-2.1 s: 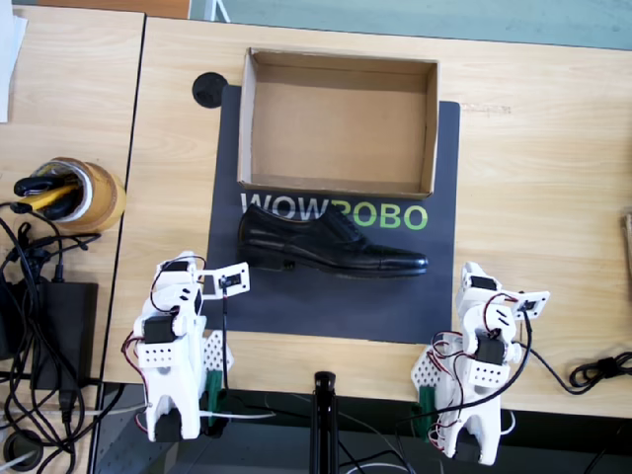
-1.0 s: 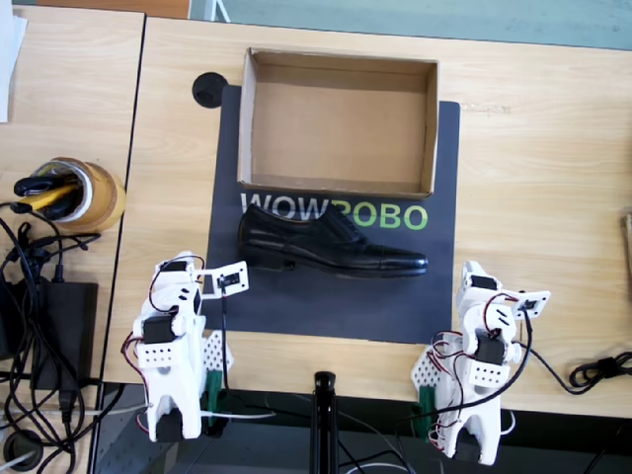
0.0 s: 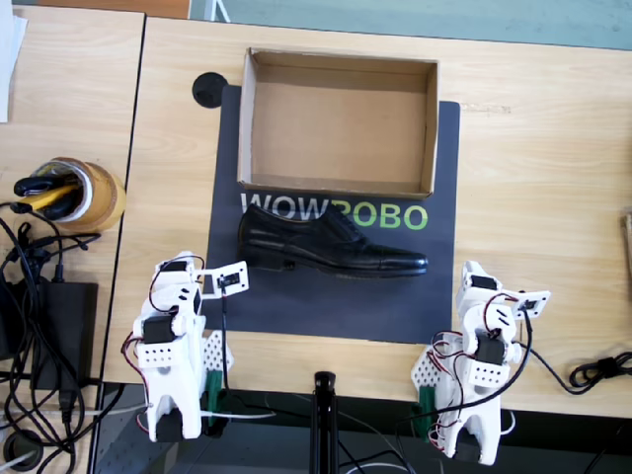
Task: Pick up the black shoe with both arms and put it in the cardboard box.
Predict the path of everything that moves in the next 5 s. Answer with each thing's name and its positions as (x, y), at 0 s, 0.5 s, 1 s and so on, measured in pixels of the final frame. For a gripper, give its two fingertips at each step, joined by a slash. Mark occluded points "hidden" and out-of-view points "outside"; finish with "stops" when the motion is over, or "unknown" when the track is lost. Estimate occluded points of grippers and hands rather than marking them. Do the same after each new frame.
robot's left gripper: (193, 246)/(193, 246) (192, 248)/(192, 248) (188, 244)/(188, 244) (182, 232)/(182, 232) (191, 241)/(191, 241) (220, 251)/(220, 252) (233, 262)/(232, 267) (238, 273)/(225, 319) (261, 261)/(241, 314) (271, 267)/(246, 319) (271, 258)/(250, 302)
robot's right gripper: (474, 266)/(474, 266) (475, 264)/(475, 264) (477, 262)/(477, 262) (479, 258)/(479, 258) (468, 262)/(468, 262) (448, 266)/(448, 266) (441, 275)/(440, 271) (434, 278)/(424, 251) (426, 282)/(411, 252) (418, 284)/(401, 255) (411, 280)/(396, 255)

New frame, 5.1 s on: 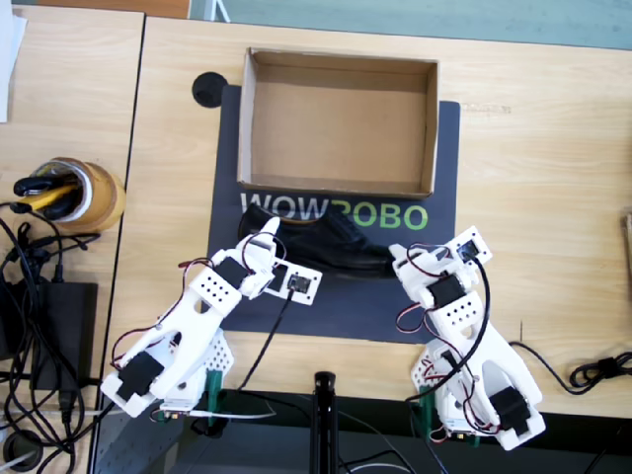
black leather shoe: (327, 244) (325, 240) (322, 227) (321, 197) (323, 160) (326, 138) (329, 132) (332, 132) (334, 124) (335, 118) (335, 118)
robot's left gripper: (270, 256)/(251, 297) (270, 253)/(253, 285) (268, 239)/(250, 270) (259, 195)/(246, 224) (259, 161)/(250, 189) (263, 133)/(256, 159) (268, 132)/(260, 158) (267, 139)/(260, 168) (255, 141)/(249, 180) (246, 143)/(246, 146) (208, 174)/(208, 174)
robot's right gripper: (411, 280)/(397, 257) (410, 276)/(399, 259) (410, 263)/(399, 246) (418, 228)/(412, 211) (422, 189)/(418, 172) (423, 159)/(421, 143) (423, 160)/(421, 145) (433, 165)/(432, 141) (433, 169)/(431, 136) (434, 167)/(434, 164) (458, 186)/(458, 186)

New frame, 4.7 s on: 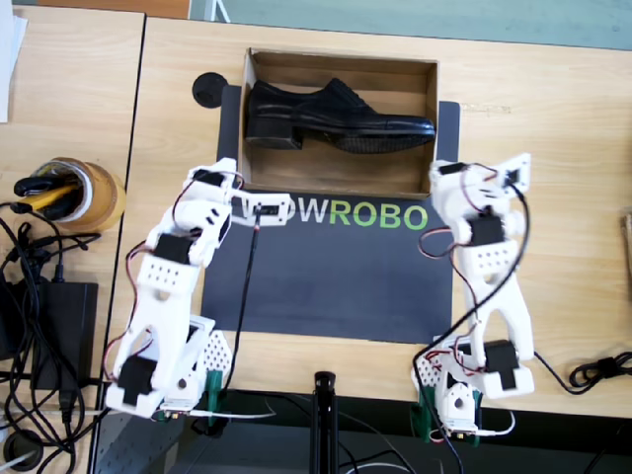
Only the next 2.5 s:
robot's left gripper: (235, 153)/(235, 153) (194, 195)/(194, 195) (178, 240)/(178, 240) (181, 248)/(181, 248) (196, 242)/(196, 243) (197, 247)/(197, 247)
robot's right gripper: (439, 173)/(439, 172) (479, 202)/(479, 202) (528, 276)/(528, 276) (519, 295)/(519, 295) (492, 259)/(492, 259) (469, 267)/(469, 267)

